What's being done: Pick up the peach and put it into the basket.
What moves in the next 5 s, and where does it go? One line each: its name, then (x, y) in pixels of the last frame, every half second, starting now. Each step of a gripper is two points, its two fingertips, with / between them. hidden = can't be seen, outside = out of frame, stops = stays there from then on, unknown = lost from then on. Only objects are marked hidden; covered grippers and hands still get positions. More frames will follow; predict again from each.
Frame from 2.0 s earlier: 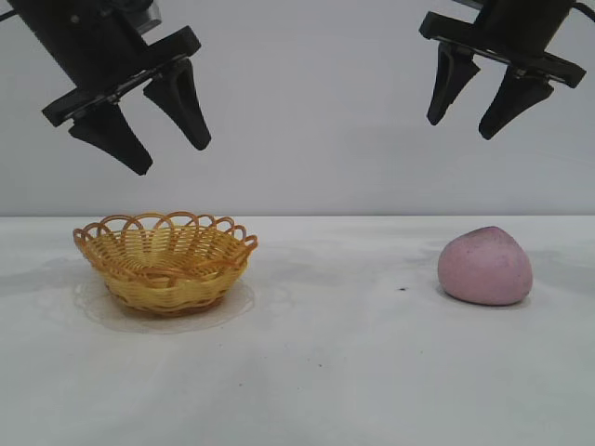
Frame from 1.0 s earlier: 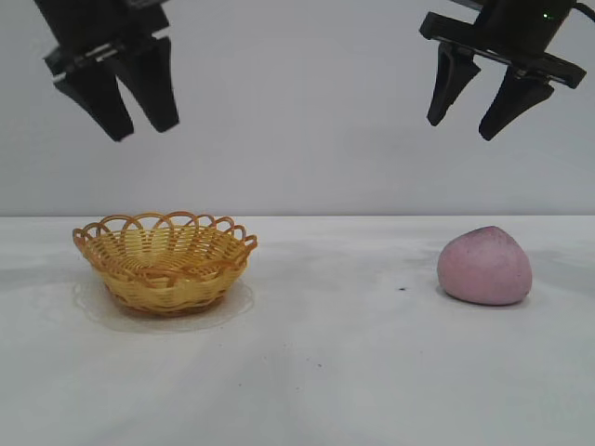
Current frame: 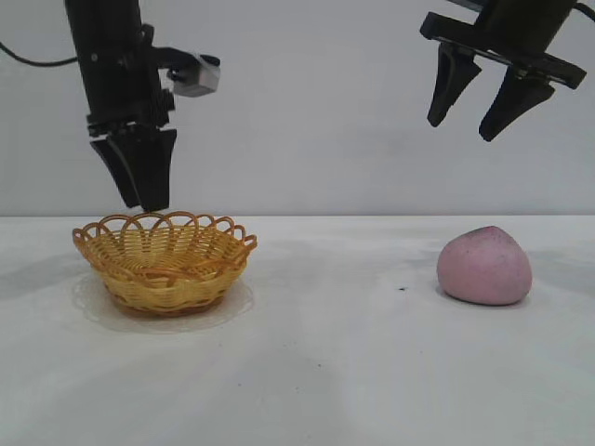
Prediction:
yellow wicker basket: (165, 264) (165, 262) (211, 191) (279, 157) (314, 223) (310, 254) (307, 262) stops
robot's left gripper: (145, 213)/(157, 217) (141, 262)/(145, 263) (144, 178)/(144, 178) (198, 158)/(198, 158) (232, 235)/(232, 235) (231, 276)/(231, 276) (203, 290)/(248, 266) (164, 205)/(207, 194) (83, 154)/(120, 154) outside outside

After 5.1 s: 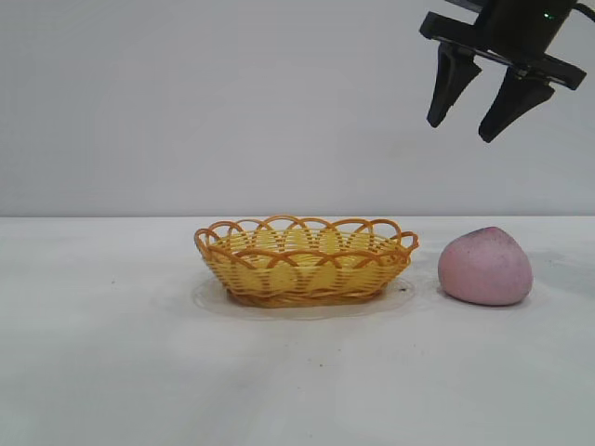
pink peach: (484, 268) (484, 268) (484, 268) (484, 268) (484, 268) (484, 268) (484, 268) (484, 268) (485, 262) (443, 236) (331, 196)
robot's right gripper: (432, 133)/(468, 145) (432, 133)/(468, 145) (432, 133)/(468, 145) (432, 134)/(468, 146) (436, 138)/(471, 149) (469, 116)/(498, 128) (454, 164)/(486, 176) (457, 218)/(492, 222) (470, 271)/(488, 272) (447, 180)/(447, 180) (322, 182)/(322, 182)

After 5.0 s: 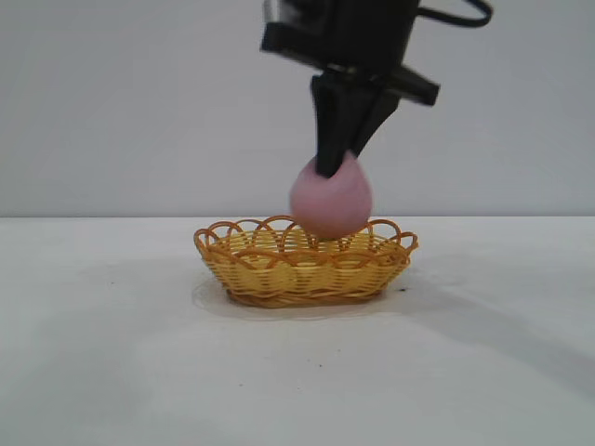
pink peach: (331, 196) (306, 251) stops
robot's right gripper: (322, 182)/(322, 182) (276, 220)/(313, 224) (364, 168)/(404, 170) (515, 167)/(559, 162) outside outside outside stops

